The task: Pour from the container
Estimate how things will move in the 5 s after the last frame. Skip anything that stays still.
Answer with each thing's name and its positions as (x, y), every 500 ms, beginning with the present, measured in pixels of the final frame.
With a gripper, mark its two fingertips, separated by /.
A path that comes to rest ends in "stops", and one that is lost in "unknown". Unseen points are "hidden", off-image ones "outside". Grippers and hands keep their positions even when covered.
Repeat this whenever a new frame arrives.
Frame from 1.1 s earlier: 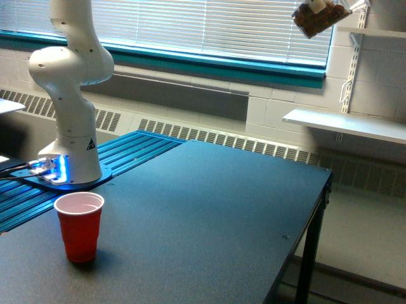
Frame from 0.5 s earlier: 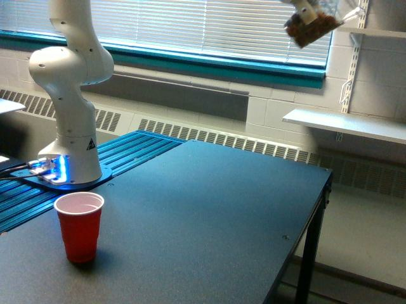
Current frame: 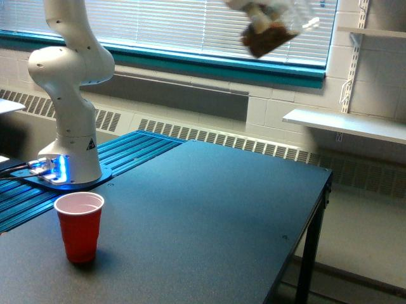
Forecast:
clear plastic cup: (279, 26) (211, 46) (155, 69) (110, 92) (76, 114) (73, 123) (71, 131) (69, 139) (68, 145) (69, 149) (70, 153)
brown almonds: (268, 39) (199, 62) (143, 84) (103, 104) (71, 122) (68, 129) (66, 136) (64, 144) (65, 150) (66, 154) (66, 157)
gripper: (268, 36)/(270, 36) (207, 57)/(210, 57) (152, 81)/(155, 81) (105, 103)/(109, 103) (72, 121)/(76, 121) (59, 129)/(63, 129) (61, 133)/(65, 134) (63, 140)/(67, 140) (59, 143)/(63, 144) (62, 146)/(65, 146) (61, 147)/(65, 148)

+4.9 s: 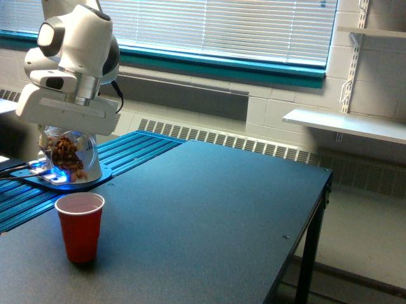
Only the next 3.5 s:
clear plastic cup: (70, 153) (70, 155) (70, 155) (69, 153) (68, 152) (67, 151) (65, 150) (61, 148)
brown almonds: (67, 157) (66, 158) (68, 160) (67, 160) (65, 160) (65, 162) (61, 161) (63, 169)
gripper: (62, 148)/(65, 148) (61, 148)/(65, 149) (63, 149)/(66, 149) (62, 148)/(66, 148) (61, 146)/(64, 147) (60, 146)/(64, 147) (59, 145)/(63, 146) (55, 143)/(58, 144)

